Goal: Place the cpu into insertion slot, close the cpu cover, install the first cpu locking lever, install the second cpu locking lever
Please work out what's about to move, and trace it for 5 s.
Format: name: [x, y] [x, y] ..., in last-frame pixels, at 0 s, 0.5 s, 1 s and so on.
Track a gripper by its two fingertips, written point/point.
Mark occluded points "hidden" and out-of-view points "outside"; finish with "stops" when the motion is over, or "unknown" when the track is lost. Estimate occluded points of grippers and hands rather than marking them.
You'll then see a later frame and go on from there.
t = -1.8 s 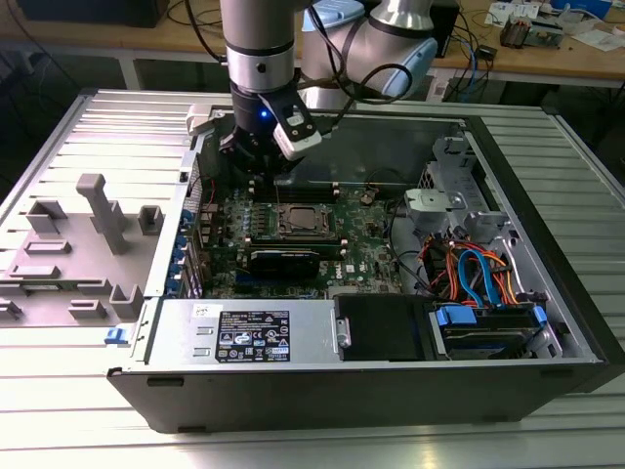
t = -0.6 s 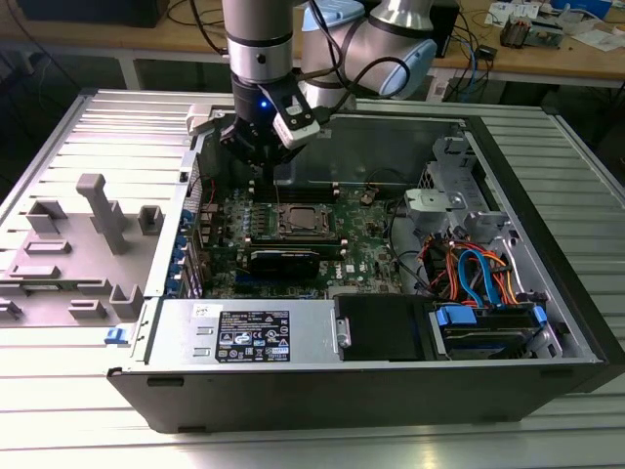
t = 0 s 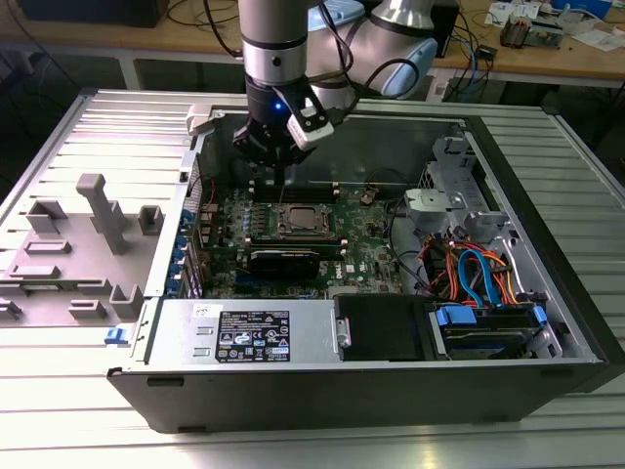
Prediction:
metal CPU locking lever: [282, 191] [291, 193] [297, 194] stops
gripper: [279, 182]/[279, 182] [283, 183]/[283, 183] [288, 185]/[288, 185] [289, 185]/[288, 185] [289, 185]/[289, 185] [289, 185]/[289, 185] [291, 186]/[291, 186] [292, 188]/[291, 188] stops

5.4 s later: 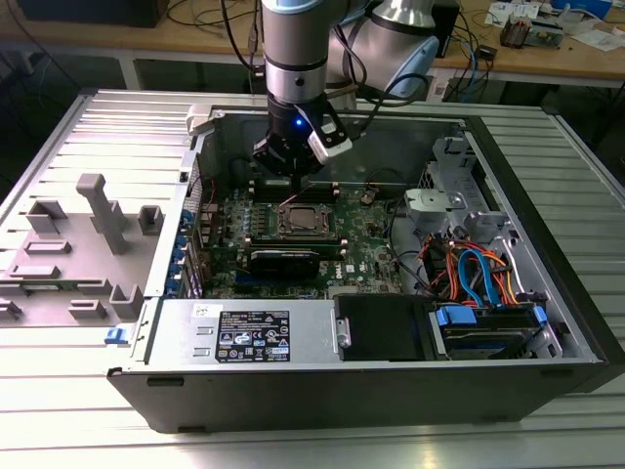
gripper: [295, 190]/[295, 190] [296, 191]/[296, 191] [298, 190]/[298, 191] [300, 191]/[300, 191] [301, 193]/[300, 193] [304, 195]/[303, 195] [307, 196]/[307, 196] stops

